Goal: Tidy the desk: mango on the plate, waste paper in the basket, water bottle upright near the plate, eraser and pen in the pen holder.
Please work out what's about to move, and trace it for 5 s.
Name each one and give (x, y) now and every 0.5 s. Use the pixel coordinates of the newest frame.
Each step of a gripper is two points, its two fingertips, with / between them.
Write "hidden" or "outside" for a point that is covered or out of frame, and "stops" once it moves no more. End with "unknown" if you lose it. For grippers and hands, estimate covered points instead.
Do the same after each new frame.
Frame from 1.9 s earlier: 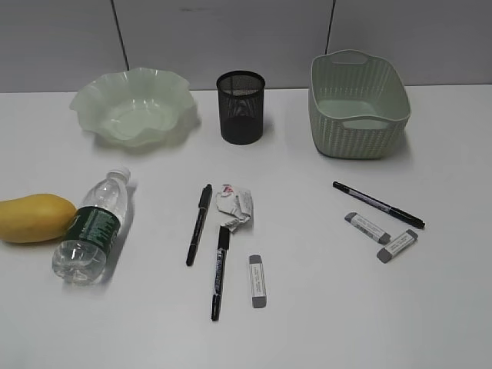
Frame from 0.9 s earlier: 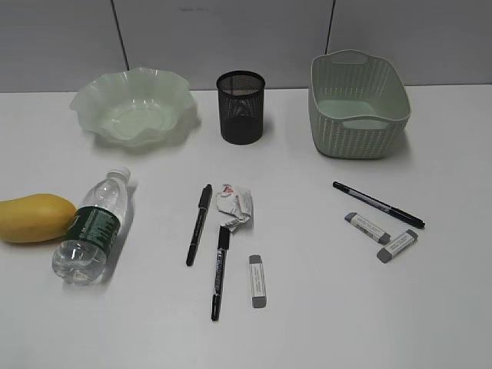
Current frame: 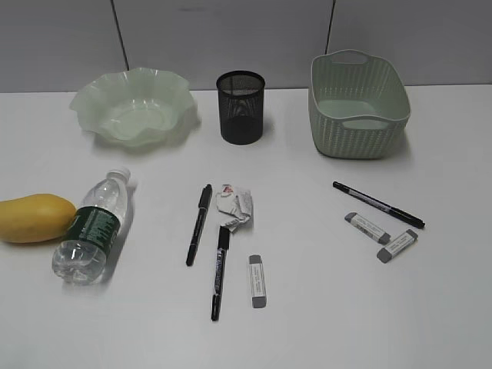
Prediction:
robot's left gripper: outside outside outside outside outside outside outside outside outside outside (11, 202)/(1, 239)

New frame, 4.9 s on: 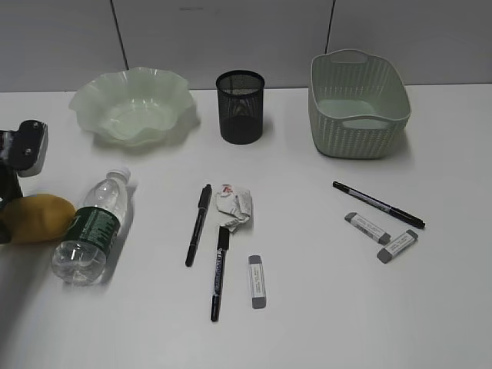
yellow mango: (35, 218) (39, 205) (39, 205) (45, 126) (50, 48) (99, 16) (112, 54) (124, 74) (136, 93) (142, 105) (142, 105)
robot's left gripper: (10, 201)/outside (17, 189)/(9, 225) (17, 192)/(10, 226) outside (18, 60)/(48, 80) (90, 35)/(124, 43) (91, 80)/(124, 86) (91, 85)/(123, 92) (102, 62)/(136, 69) (100, 25)/(133, 31) (86, 36)/(103, 62)

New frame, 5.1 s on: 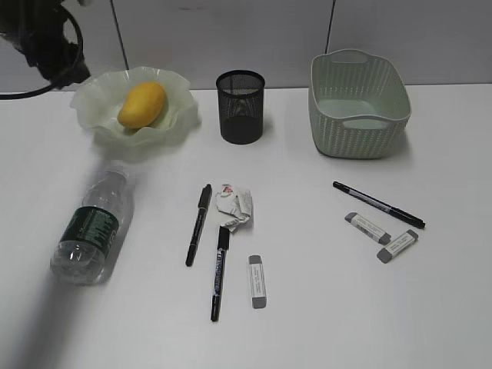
robot's left gripper: (66, 49)/(84, 74) outside/(7, 99) outside outside outside stops
robot's right gripper: outside outside outside outside outside (328, 103)/(376, 104) (239, 126)/(280, 123) (223, 147)/(261, 142) (217, 163)/(253, 157) (219, 168)/(254, 162) (228, 187)/(260, 179)

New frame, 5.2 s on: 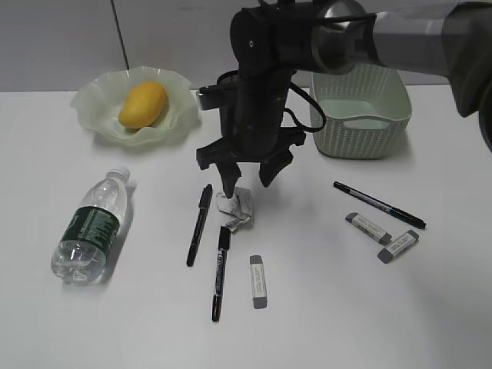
crumpled white paper: (234, 207) (234, 204) (234, 201) (237, 129) (273, 64) (335, 25) (361, 56) (349, 102) (345, 115) stops
robot's right gripper: (229, 190)/(261, 181) (228, 197)/(259, 189) (244, 197)/(246, 196) (246, 144)/(247, 144) (284, 55)/(284, 55) (354, 27)/(355, 27) (370, 54)/(371, 54) (355, 75)/(372, 74) (353, 75)/(385, 73) (371, 38)/(410, 37) (431, 17)/(478, 13)

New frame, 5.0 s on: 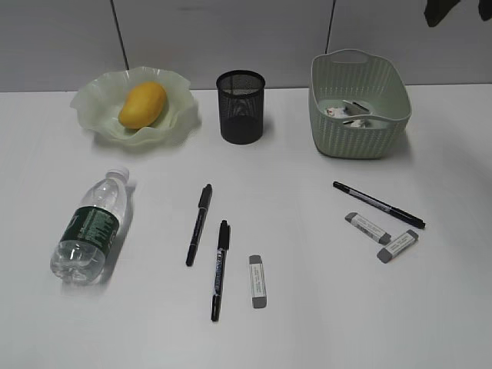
robot's left gripper: outside outside outside outside outside outside outside (25, 173)/(69, 177) (71, 202)/(111, 208) (78, 192)/(125, 198) (84, 207)/(130, 213)
robot's right gripper: (431, 17)/(478, 13) outside outside outside stops

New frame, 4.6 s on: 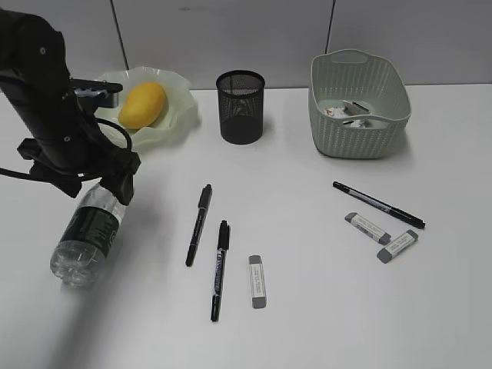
clear water bottle with green label: (92, 227) (91, 230) (89, 232) (91, 163) (88, 133) (85, 120) (96, 124) (109, 134) (109, 146) (98, 149) (98, 149)
robot's left gripper: (78, 192)/(126, 199) (86, 206)/(130, 212) (91, 207)/(124, 212) (80, 145)/(115, 149) (54, 92)/(92, 99) (62, 106)/(98, 116) (72, 108)/(106, 119) (92, 120)/(123, 134) (92, 134)/(122, 147) (74, 134)/(109, 150) (49, 133)/(92, 150)

